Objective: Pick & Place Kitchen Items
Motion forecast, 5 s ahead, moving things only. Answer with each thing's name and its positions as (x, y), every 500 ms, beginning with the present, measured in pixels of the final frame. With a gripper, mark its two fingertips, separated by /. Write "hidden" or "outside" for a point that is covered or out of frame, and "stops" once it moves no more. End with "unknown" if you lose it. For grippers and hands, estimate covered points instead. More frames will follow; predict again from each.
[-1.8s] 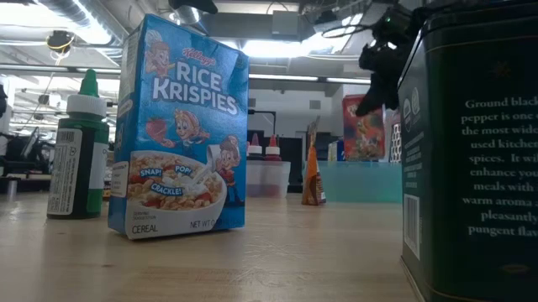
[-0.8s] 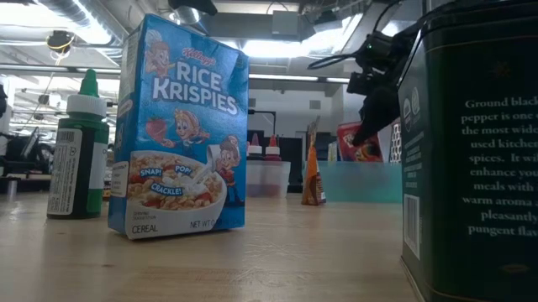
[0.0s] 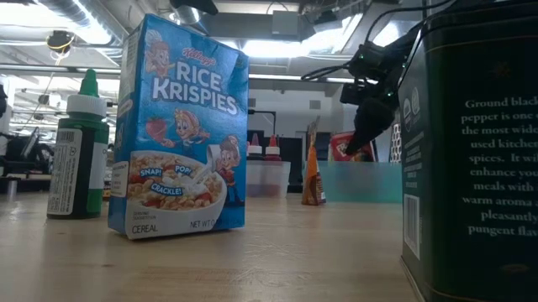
robot's left gripper: (216, 13)/outside (216, 13)/outside (216, 12)/outside (213, 15)/outside (203, 23)/(202, 4) (201, 22)/outside (202, 18)/outside (178, 26)/outside (153, 33)/(138, 8) (153, 34)/(138, 8) (145, 24)/outside
robot's right gripper: (348, 152)/(348, 153) (349, 154)/(350, 155) (346, 138)/(348, 140) (338, 97)/(342, 102) outside/(340, 8) outside outside outside/(342, 10) (325, 30)/(332, 45) (319, 71)/(338, 87) (301, 128)/(326, 135)

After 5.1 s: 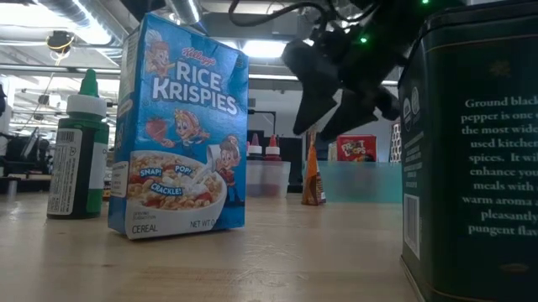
orange snack pouch: (314, 166) (314, 166) (299, 149) (258, 51) (239, 5) (239, 7) (243, 11) (248, 15) (242, 15) hidden hidden
robot's left gripper: (144, 24)/outside (141, 22)/outside (146, 25)/outside (183, 12)/outside outside outside outside outside outside (202, 28)/(202, 28) (211, 71)/(211, 71)
robot's right gripper: (297, 130)/(322, 136) (296, 143)/(318, 147) (308, 147)/(309, 147) outside outside outside outside outside/(259, 0) (283, 12)/(283, 21) (320, 26)/(317, 39) (317, 21)/(314, 37)

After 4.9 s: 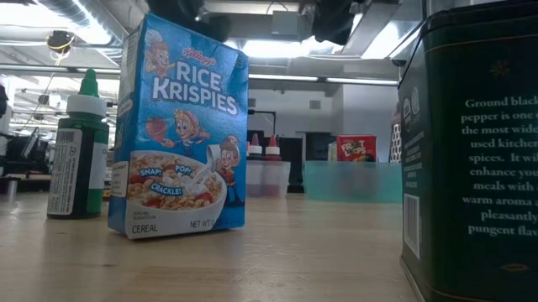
robot's left gripper: (203, 64)/(203, 64) (204, 97)/(204, 97) (201, 115)/(201, 115) (203, 119)/(203, 119) (203, 136)/(203, 136) (208, 141)/(208, 141) (209, 144)/(211, 144) (204, 131)/(212, 132) (207, 60)/(212, 58) (181, 29)/(180, 18) (155, 18)/(154, 3)
robot's right gripper: (321, 21)/(318, 38) (317, 23)/(314, 39) (309, 27)/(307, 41) (306, 30)/(305, 44) (309, 35)/(308, 48) (309, 37)/(308, 49) (308, 37)/(306, 50) (307, 37)/(306, 49) (305, 36)/(304, 48) (302, 23)/(300, 37) (301, 16)/(300, 34)

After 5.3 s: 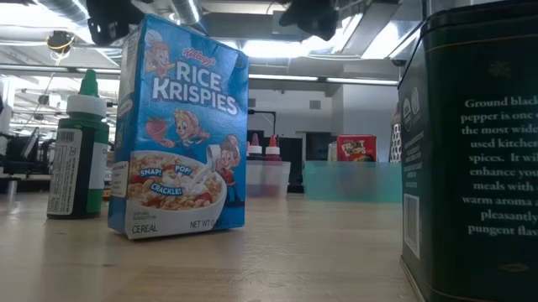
robot's left gripper: (152, 24)/(150, 4) (121, 6)/outside (45, 6)/outside outside outside outside outside outside outside outside outside
robot's right gripper: outside/(281, 20) outside outside outside outside outside outside outside outside stops

